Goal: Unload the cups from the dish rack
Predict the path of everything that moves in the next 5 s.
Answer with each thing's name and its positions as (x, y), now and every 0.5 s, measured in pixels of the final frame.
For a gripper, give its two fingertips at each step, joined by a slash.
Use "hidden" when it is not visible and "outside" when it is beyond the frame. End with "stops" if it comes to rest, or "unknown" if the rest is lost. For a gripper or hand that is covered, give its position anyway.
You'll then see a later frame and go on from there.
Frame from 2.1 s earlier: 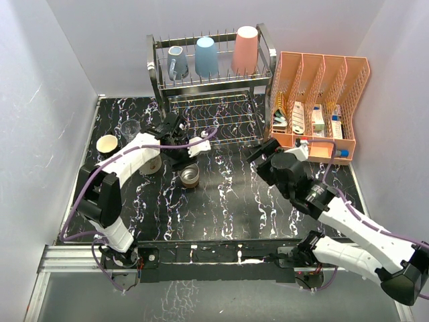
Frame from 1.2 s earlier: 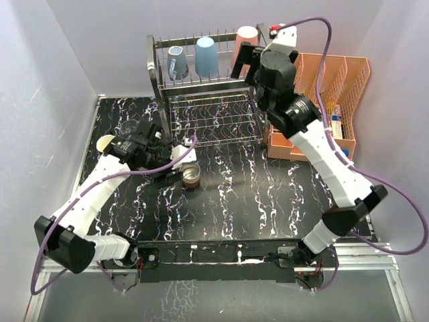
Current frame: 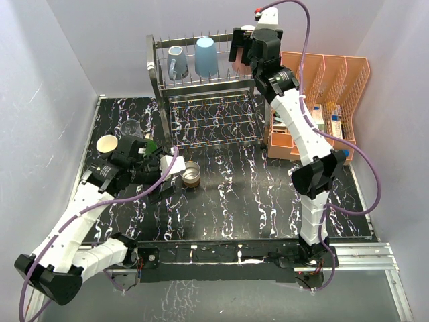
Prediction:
pink cup: (245, 51) (244, 48) (261, 39) (249, 111) (235, 137) (228, 146) (224, 152) (224, 156) (219, 161) (214, 167) (214, 167)
robot's left gripper: (167, 171)/(173, 196) (168, 170)/(174, 195) (172, 153)/(181, 179) (184, 127)/(194, 154) (206, 133)/(210, 159) (211, 135)/(214, 156) (211, 141)/(212, 152) (213, 145)/(213, 145) (213, 149)/(213, 150) (214, 158)/(214, 159) (216, 149)/(215, 165)
robot's right gripper: (235, 46)/(261, 47) (234, 45)/(254, 46) (253, 29)/(276, 33) (248, 103)/(261, 110) (235, 132)/(238, 145) (227, 132)/(227, 147) (223, 140)/(222, 156) (224, 143)/(224, 162) (255, 169)/(264, 186) (272, 159)/(286, 175) (282, 149)/(298, 165)

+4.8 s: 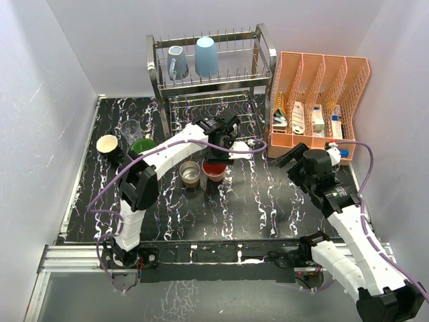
blue cup: (206, 57) (206, 57) (206, 57) (206, 57) (206, 57) (206, 51) (226, 52) (243, 81) (229, 129) (228, 144) (238, 146)
robot's left gripper: (214, 155)/(213, 163) (214, 133)/(214, 158) (162, 141)/(174, 162) (161, 153)/(173, 174) (160, 154)/(172, 176) (163, 150)/(175, 172) (169, 133)/(182, 157) (197, 112)/(206, 138) (216, 129)/(219, 149) (219, 139)/(219, 139) (230, 137)/(230, 138)
robot's right gripper: (278, 159)/(294, 175) (281, 114)/(301, 127) (228, 43)/(254, 46) (198, 56)/(223, 52) (194, 55)/(216, 50) (196, 51)/(213, 47) (217, 29)/(238, 26) (240, 90)/(253, 91) (229, 129)/(236, 138) (231, 136)/(233, 147) (265, 135)/(274, 151)

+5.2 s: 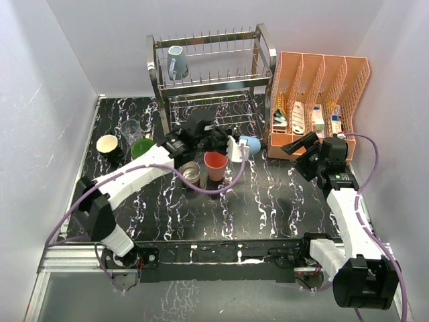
blue cup: (245, 146) (241, 159) (243, 170) (247, 167) (251, 169) (245, 166) stops
robot's left gripper: (239, 137)/(239, 138) (248, 151)/(248, 152) (246, 161)/(245, 162) (256, 139)/(250, 161) (235, 122)/(235, 150) (164, 156)/(174, 179) (161, 122)/(177, 142) (168, 47)/(184, 56) (171, 54)/(184, 59) (166, 61)/(173, 64) (171, 64)/(178, 67)
robot's right gripper: (283, 147)/(294, 164) (295, 151)/(310, 168) (304, 149)/(321, 167) (306, 140)/(324, 158) (295, 85)/(316, 100) (180, 65)/(208, 63) (180, 73)/(208, 69) (241, 83)/(270, 85) (238, 113)/(265, 115) stops

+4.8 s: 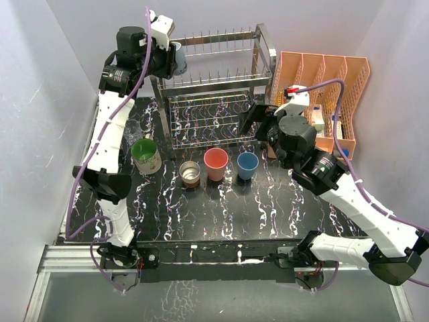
grey-blue mug: (176, 60) (177, 59) (181, 55) (185, 51) (191, 43) (193, 49) (197, 56) (196, 56) (196, 57) (196, 56) (198, 60)
robot's left gripper: (171, 63)/(178, 66) (176, 65)/(180, 67) (179, 64)/(181, 65) (187, 59)/(188, 60) (194, 51)/(195, 51) (197, 44)/(198, 44) (194, 66)/(195, 67) (192, 71)/(192, 71) (191, 72)/(191, 72) (191, 71)/(191, 72) (192, 75)/(192, 76)
robot's right gripper: (240, 113)/(267, 116) (242, 114)/(268, 118) (246, 116)/(272, 120) (249, 115)/(274, 120) (252, 117)/(277, 123) (249, 113)/(273, 119) (230, 108)/(246, 111) (213, 101)/(200, 112) (233, 74)/(205, 79) (229, 66)/(201, 71) (217, 56)/(198, 58)

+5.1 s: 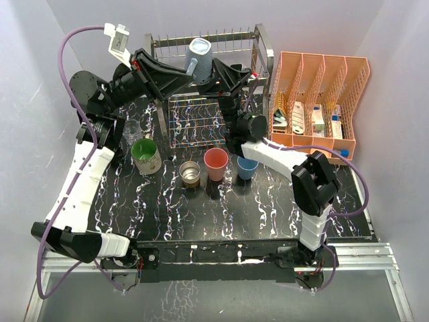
grey-blue mug: (199, 61) (208, 75) (241, 106) (270, 144) (280, 184) (276, 183) (273, 182) stops
robot's left gripper: (192, 77)/(193, 78) (197, 88)/(197, 88) (170, 105)/(187, 121) (157, 138)/(175, 154) (153, 148)/(173, 161) (155, 156)/(174, 168) (155, 153)/(175, 165) (154, 152)/(174, 164) (150, 160)/(169, 172) (140, 166)/(163, 173) (132, 172)/(155, 174)
robot's right gripper: (214, 58)/(200, 60) (219, 69)/(216, 70) (252, 90)/(251, 91) (265, 146)/(267, 147) (270, 179)/(272, 179) (267, 181)/(269, 181) (263, 179)/(266, 179) (260, 169)/(272, 168) (282, 145)/(306, 152) (302, 152)/(323, 165) (310, 158)/(328, 172)

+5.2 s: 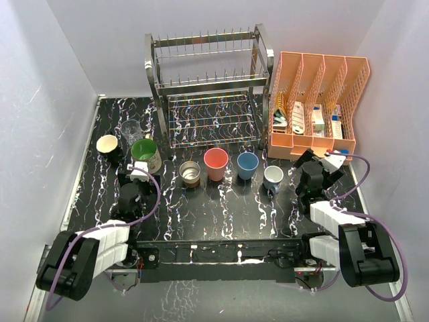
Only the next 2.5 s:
robot's left gripper: (133, 173)/(155, 175) (132, 168)/(153, 169) (133, 169)/(153, 171) (136, 165)/(155, 167) stops
robot's right gripper: (308, 157)/(328, 170) (304, 157)/(323, 168) (298, 154)/(319, 163) (286, 157)/(307, 161) stops

